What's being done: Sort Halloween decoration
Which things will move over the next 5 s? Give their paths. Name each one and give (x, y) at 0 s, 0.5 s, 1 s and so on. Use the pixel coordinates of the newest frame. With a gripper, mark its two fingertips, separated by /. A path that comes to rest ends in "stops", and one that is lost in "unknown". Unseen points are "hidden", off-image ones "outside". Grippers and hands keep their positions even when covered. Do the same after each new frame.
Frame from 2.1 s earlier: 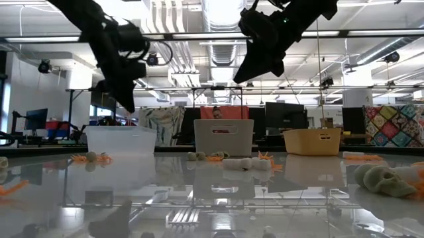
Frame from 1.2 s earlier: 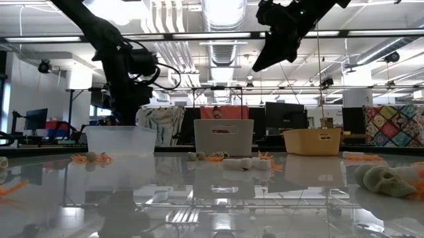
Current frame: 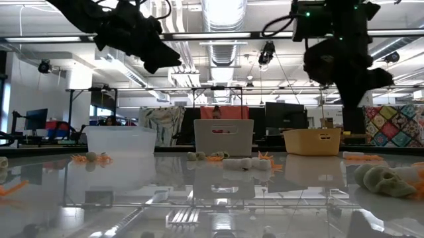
robot's left gripper: (180, 62)/(179, 57) (185, 58)/(181, 50) (190, 63)/(186, 54) (193, 58)/(190, 47) (194, 55)/(191, 45) stops
robot's right gripper: (352, 112)/(352, 112) (318, 116)/(318, 116) (249, 95)/(249, 95) (223, 128)/(223, 128) (226, 143)/(226, 143) (222, 151)/(224, 150) (222, 154)/(225, 152) (221, 154)/(223, 152) (222, 153)/(222, 153) (223, 147)/(223, 147) (213, 146)/(213, 146)

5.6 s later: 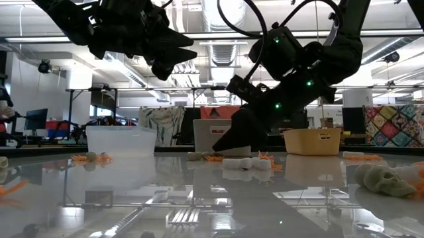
small gray skull: (216, 156) (216, 156) (216, 156) (216, 155) (216, 149) (217, 131) (245, 106) (284, 93) hidden hidden hidden
robot's left gripper: (195, 54)/(192, 44) (195, 54)/(192, 44) (195, 54)/(192, 44) (195, 54)/(192, 44) (195, 54)/(192, 44) (195, 52)/(192, 42) (195, 51)/(192, 41) (198, 41)/(194, 31) (201, 34)/(200, 26) (187, 39)/(189, 32) (179, 58)/(183, 48)
robot's right gripper: (214, 148)/(215, 146) (217, 151)/(219, 149) (219, 155)/(221, 153) (219, 154)/(220, 154) (219, 151)/(219, 151) (221, 132)/(221, 132) (238, 95)/(238, 95) (307, 105)/(307, 105) (308, 131)/(309, 131) (282, 106)/(287, 107) (287, 94)/(290, 96)

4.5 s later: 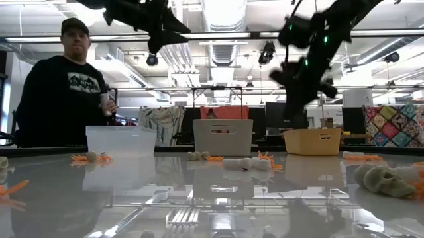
robot's left gripper: (187, 40)/(189, 32) (180, 56)/(185, 46) (158, 75)/(165, 67) (188, 50)/(190, 41) (162, 71)/(158, 60) (169, 71)/(160, 62) (196, 55)/(190, 42) (229, 112)/(225, 110) (235, 136)/(232, 137) (241, 156)/(238, 159) (239, 160)/(236, 163)
robot's right gripper: (284, 110)/(289, 111) (285, 92)/(289, 94) (294, 99)/(297, 100) (265, 78)/(267, 81) (275, 81)/(276, 85) (299, 92)/(300, 96) (287, 94)/(287, 96) (273, 78)/(273, 81) (278, 86)/(277, 88) stops

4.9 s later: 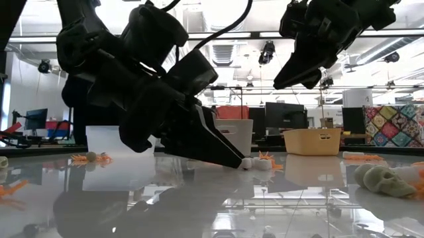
white ghost figurine: (237, 164) (238, 164) (239, 155) (239, 128) (223, 92) (211, 102) (213, 114) hidden hidden hidden hidden
robot's left gripper: (239, 159)/(236, 162) (237, 162)/(235, 164) (238, 155)/(236, 157) (239, 130)/(238, 130) (222, 84)/(222, 83) (206, 102)/(208, 102) (212, 112)/(214, 111) (205, 127)/(208, 127) (209, 107)/(215, 104) (215, 54)/(217, 47) (197, 37)/(197, 24)
robot's right gripper: (276, 83)/(275, 86) (276, 84)/(275, 87) (276, 84)/(275, 87) (276, 83)/(275, 86) (273, 81)/(272, 84) (265, 82)/(266, 84) (262, 75)/(263, 75) (253, 66)/(255, 68) (254, 64)/(255, 68) (296, 103)/(299, 107) (351, 131)/(355, 132)

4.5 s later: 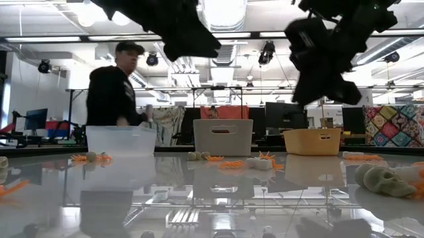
orange plastic spider: (369, 158) (369, 158) (369, 158) (369, 158) (369, 158) (369, 158) (369, 158) (368, 158) (365, 156) (360, 149) (327, 116)
robot's left gripper: (215, 54)/(217, 47) (197, 37)/(197, 24) (200, 35)/(200, 23) (200, 38)/(201, 30) stops
robot's right gripper: (296, 103)/(299, 107) (351, 131)/(355, 132) (371, 135)/(375, 135) (370, 146)/(375, 146) (367, 147)/(371, 146) (365, 147)/(373, 146) (379, 157)/(384, 154) (372, 163)/(375, 162) (365, 158)/(365, 158) (371, 156)/(371, 156) (320, 112)/(320, 112)

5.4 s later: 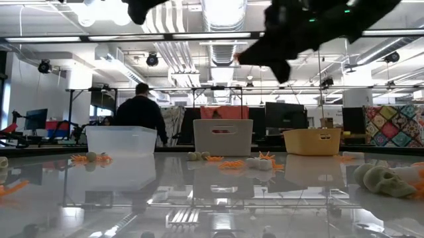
orange plastic spider: (240, 58) (185, 75) (152, 102) (139, 103) hidden hidden hidden hidden hidden hidden hidden
robot's left gripper: outside outside outside outside outside outside (126, 54)/(127, 39) (93, 120)/(100, 115) (88, 142)/(95, 142) (89, 153)/(94, 155) (89, 155)/(91, 155)
robot's right gripper: (236, 61)/(236, 61) (183, 77)/(183, 77) (153, 98)/(153, 98) (140, 104)/(140, 104) (136, 105)/(142, 107) (144, 84)/(150, 87) (188, 58)/(191, 62) (206, 51)/(208, 55) stops

